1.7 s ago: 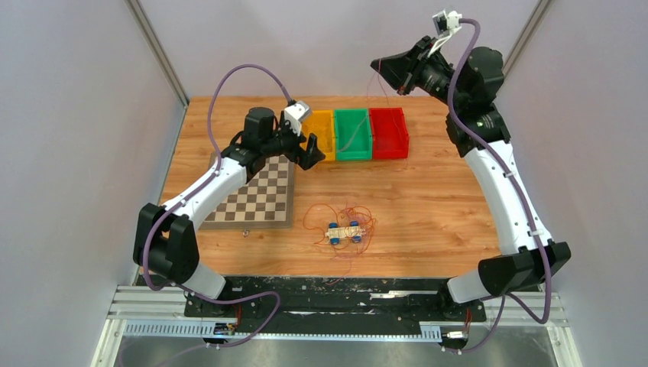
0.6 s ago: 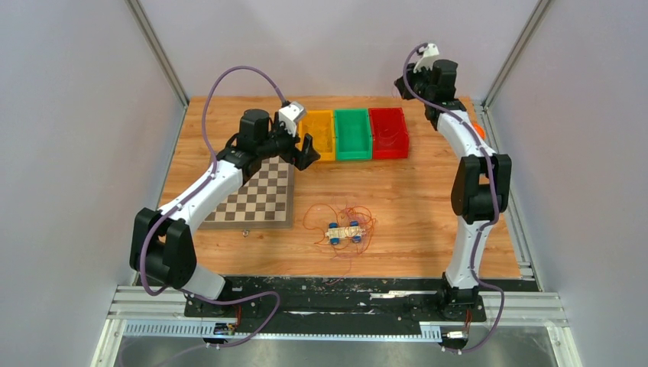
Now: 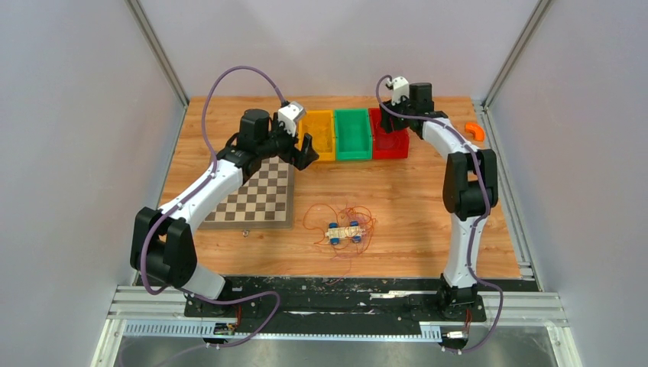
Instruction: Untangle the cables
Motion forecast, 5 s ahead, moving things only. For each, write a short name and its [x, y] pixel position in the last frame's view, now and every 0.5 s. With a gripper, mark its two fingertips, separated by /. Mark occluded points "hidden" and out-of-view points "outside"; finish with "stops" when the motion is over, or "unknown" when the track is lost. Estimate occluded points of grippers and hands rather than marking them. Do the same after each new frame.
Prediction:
robot's left gripper: [299, 141]/[318, 155] [300, 142]/[319, 157] [307, 140]/[323, 156] [308, 142]/[324, 156] [304, 145]/[321, 159] [301, 145]/[318, 160] [298, 146]/[317, 160] [290, 157]/[309, 169] [295, 195]/[308, 199] [299, 194]/[312, 196] [301, 194]/[313, 195]
robot's right gripper: [382, 125]/[395, 119] [405, 125]/[421, 113] [423, 132]/[433, 125] [414, 140]/[416, 140] [412, 122]/[412, 122] [390, 135]/[390, 135] [382, 129]/[391, 126] [382, 119]/[398, 110] [346, 200]/[352, 194] [347, 207]/[354, 201] [343, 197]/[350, 191]

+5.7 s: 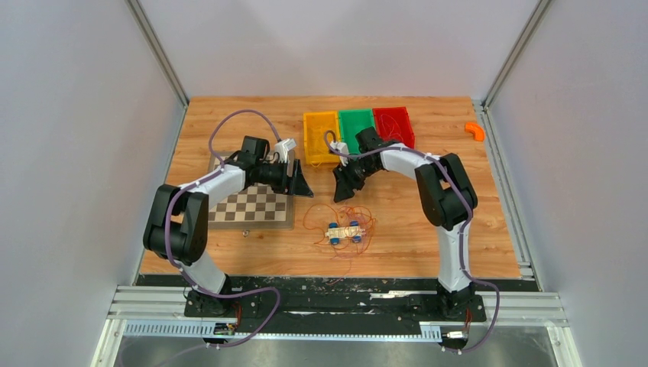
thin pink cable: [351, 234] [351, 232] [347, 215] [347, 138] [346, 59] [378, 56] [407, 58] [399, 92] [394, 85] [397, 56] [397, 72]
orange cable: [346, 221] [346, 221] [345, 219] [339, 219] [333, 220] stops
robot's left gripper: [301, 193]/[313, 194] [298, 187]/[312, 191] [297, 155]/[311, 170] [335, 157]/[346, 174] [339, 196]/[343, 201] [320, 183]/[334, 200] [315, 174]/[331, 191] [307, 168]/[324, 181] stops
robot's right gripper: [334, 201]/[339, 195] [335, 196]/[335, 196] [331, 131]/[332, 131] [334, 61]/[334, 61] outside outside [419, 1]/[419, 0] [413, 40]/[414, 39] [403, 33]/[404, 33] [402, 20]/[403, 20] outside

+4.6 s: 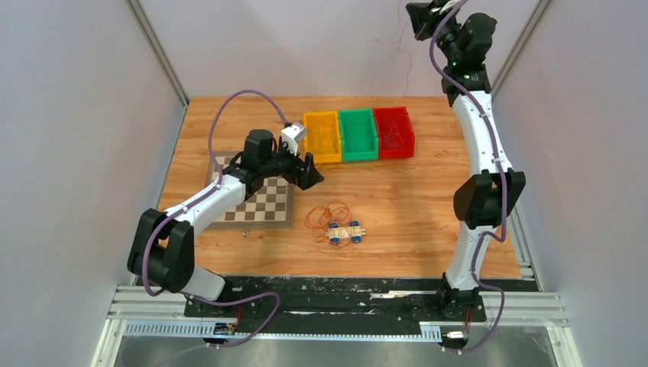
thin pink cable: [399, 52] [396, 79] [394, 107] [391, 126] [390, 134] [391, 136] [391, 136] [391, 136] [391, 136] [391, 136] hidden
orange cable: [333, 219] [333, 219] [333, 219] [333, 219] [333, 219] [333, 219] [333, 219] [333, 219] [333, 220] [331, 215] [331, 202]
robot's left gripper: [307, 165]/[324, 178] [308, 167]/[325, 179] [307, 164]/[324, 176] [305, 164]/[322, 175] [302, 167]/[320, 177] [293, 173]/[311, 185] [297, 207]/[308, 211] [301, 212]/[311, 214] [299, 212]/[309, 214] [293, 186]/[307, 200] [304, 159]/[316, 180]
robot's right gripper: [411, 5]/[411, 4] outside [407, 57]/[408, 57] [401, 94]/[402, 93] [386, 125]/[386, 125] [381, 118]/[394, 113] [363, 143]/[374, 134] [344, 205]/[349, 197] [341, 216]/[342, 213] [335, 185]/[335, 185] [322, 156]/[322, 155]

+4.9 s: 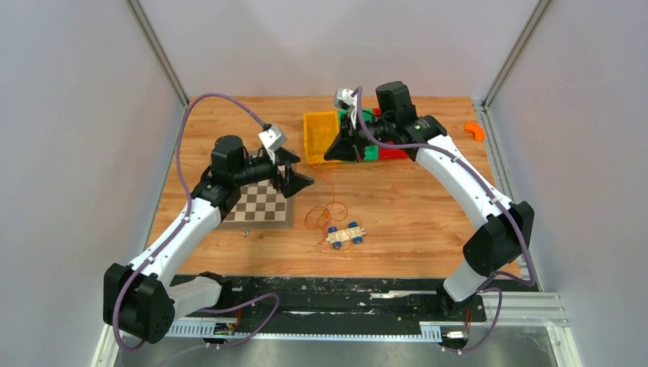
orange cable: [331, 206] [328, 176] [339, 128] [348, 104] [339, 109] [344, 103] [358, 95] [366, 108] [347, 133] [350, 126] [354, 120]
robot's left gripper: [301, 160]/[314, 180] [317, 182]/[319, 184] [306, 207]/[306, 207] [308, 133]/[319, 151] [336, 121]/[338, 125] [298, 206]/[298, 206] [295, 211]/[295, 211] [296, 209]/[298, 210] [312, 156]/[325, 173] [330, 155]/[342, 166] [352, 165]/[359, 174]
robot's right gripper: [324, 158]/[324, 158] [316, 121]/[316, 120] [352, 46]/[352, 45] [352, 47]/[353, 46] [351, 49]/[351, 48] outside outside outside [362, 36]/[362, 35] [372, 12]/[373, 11] [374, 14]/[375, 13]

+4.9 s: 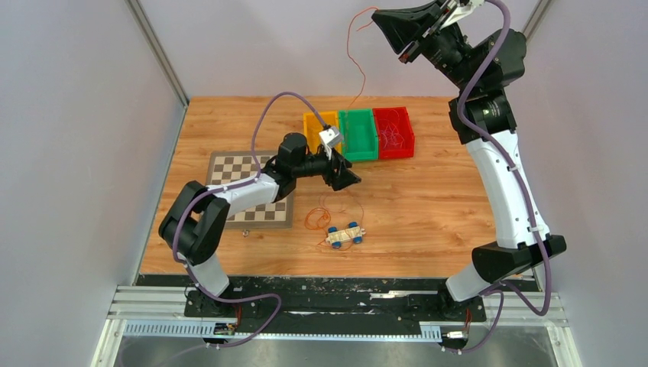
orange cable: [353, 120] [356, 122] [354, 137] [357, 147] [349, 154] [344, 145] [341, 133] [337, 120] [343, 121] [348, 116] [353, 128]
robot's left gripper: [351, 165]/[360, 178] [361, 165]/[361, 165] [344, 165]/[344, 165] [343, 160]/[343, 160] [340, 156]/[340, 156] [343, 133]/[343, 133] [351, 122]/[351, 122] [342, 111]/[342, 111] [335, 122]/[335, 122] [307, 117]/[320, 113] [289, 121]/[304, 116]
robot's right gripper: [374, 14]/[374, 13] [380, 19]/[380, 18] [373, 82]/[373, 81] [381, 102]/[381, 102] [366, 161]/[366, 161] [358, 154]/[371, 130] [335, 152]/[343, 131] [343, 132]/[343, 131] [351, 109]/[351, 109] [361, 103]/[361, 102] [360, 112]/[360, 112]

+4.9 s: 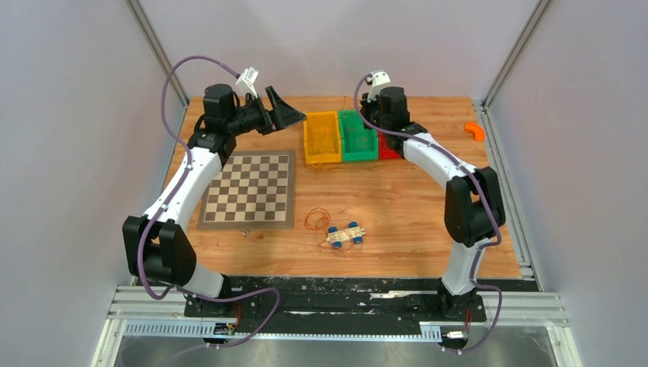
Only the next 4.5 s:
orange cable: [352, 127] [354, 134] [359, 136] [359, 141] stops
robot's right gripper: [360, 113]/[361, 112] [353, 113]/[354, 113] [367, 128]/[368, 128] [357, 139]/[362, 139] [354, 120]/[367, 118] [384, 121]/[393, 121] [379, 131]/[386, 132] [384, 131]/[388, 132] [379, 130]/[379, 130] [358, 129]/[358, 128]

